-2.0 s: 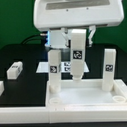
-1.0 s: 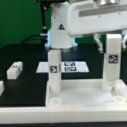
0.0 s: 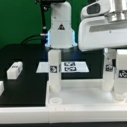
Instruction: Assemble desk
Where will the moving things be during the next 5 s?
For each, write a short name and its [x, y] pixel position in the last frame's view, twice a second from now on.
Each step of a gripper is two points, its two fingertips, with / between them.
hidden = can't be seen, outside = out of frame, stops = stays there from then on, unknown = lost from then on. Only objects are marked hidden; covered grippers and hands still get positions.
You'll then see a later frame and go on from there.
white desk leg: [122, 74] [121, 75] [121, 76] [120, 77] [120, 77] [120, 77] [120, 78] stops
gripper: [116, 66]/outside [114, 67]/[126, 66] [114, 71]/[125, 70] [115, 72]/[126, 71] [107, 68]/outside [105, 68]/outside [112, 68]/outside [116, 68]/[126, 70] [120, 69]/[126, 72] [113, 65]/outside [108, 69]/outside

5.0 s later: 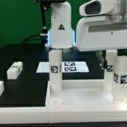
gripper: [108, 69]/outside [116, 69]/outside [115, 68]/[126, 70] [115, 68]/[120, 72] [112, 66]/outside [108, 67]/outside [113, 67]/outside [118, 66]/outside [116, 66]/[124, 68] [118, 65]/[126, 68] [109, 65]/outside

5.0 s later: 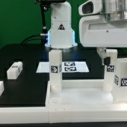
gripper: [109, 65]/outside [112, 67]/outside [119, 66]/outside [116, 66]/[125, 68] [117, 65]/[122, 68] [123, 65]/[124, 68] [116, 66]/outside [106, 69]/outside [113, 69]/outside [113, 68]/[122, 70] [114, 67]/[119, 70]

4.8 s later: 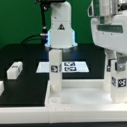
gripper: [113, 67]/[119, 70] [117, 67]/[118, 70] [122, 66]/[121, 70] [118, 63]/outside [109, 68]/outside [112, 71]/outside [116, 71]/[125, 73] [119, 70]/[123, 74] [118, 71]/[119, 74] [118, 59]/[122, 65] [114, 58]/[120, 64]

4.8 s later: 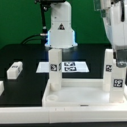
gripper: [117, 60]/[121, 66] [98, 43]/[109, 44] [91, 44]/[109, 43] [46, 36]/[68, 33] [42, 39]/[66, 36] [5, 54]/[27, 50] [0, 59]/[22, 55] outside/[20, 64] [1, 66]/[20, 64] [1, 67]/[20, 66] [4, 71]/[22, 70]

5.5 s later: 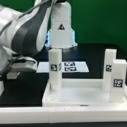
white desk leg: [14, 70] [12, 60] [18, 52] [11, 50] [23, 42] [22, 48] [48, 53] [43, 62] [47, 69] [51, 73] [51, 77]
gripper: [9, 71]/[16, 70] [6, 59]/[15, 58] [12, 50]/[21, 48] [4, 45]/[14, 44] [16, 33]/[28, 33] [14, 38]/[26, 38] [41, 45]/[54, 44] [34, 53]/[46, 54] [43, 57]/[55, 57] [45, 63]/[57, 63] [45, 68]/[57, 69]

